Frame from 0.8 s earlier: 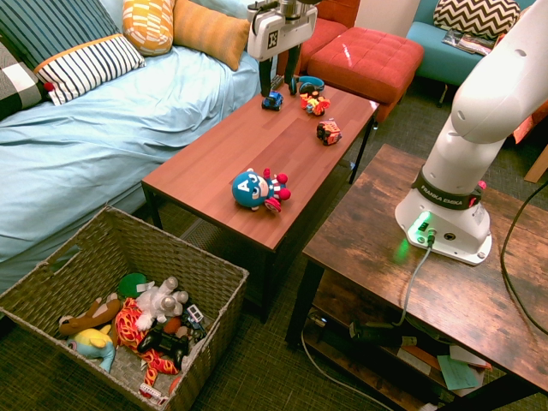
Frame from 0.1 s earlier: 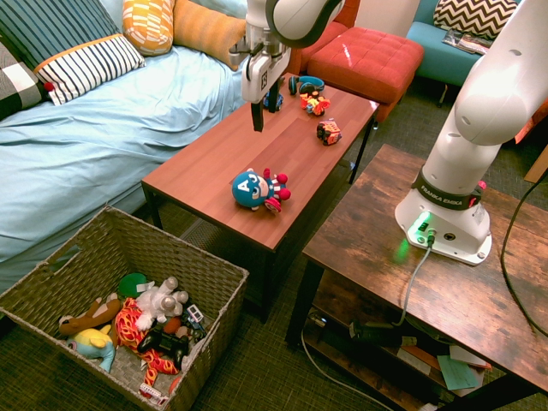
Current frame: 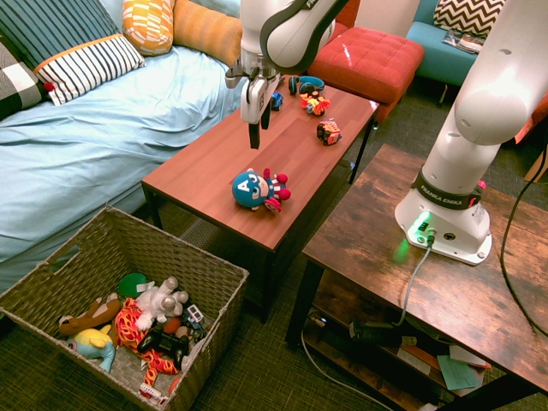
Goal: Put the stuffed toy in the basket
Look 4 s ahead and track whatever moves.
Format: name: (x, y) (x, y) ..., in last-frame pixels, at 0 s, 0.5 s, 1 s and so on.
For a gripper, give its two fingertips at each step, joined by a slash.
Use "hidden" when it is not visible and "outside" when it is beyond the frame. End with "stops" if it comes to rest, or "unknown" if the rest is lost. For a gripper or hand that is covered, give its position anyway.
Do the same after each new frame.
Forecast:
Captain America plush toy: (259, 190) (259, 190) (259, 190) (259, 191) (259, 189) (246, 180) (195, 190) (157, 223) (143, 234)
robot gripper: (255, 148)/(265, 129) (256, 168)/(257, 148) (256, 186)/(251, 165) (253, 201)/(247, 179) (249, 205)/(245, 184) (235, 193)/(233, 175) (180, 203)/(185, 185) (140, 236)/(149, 217) (125, 247)/(135, 228)

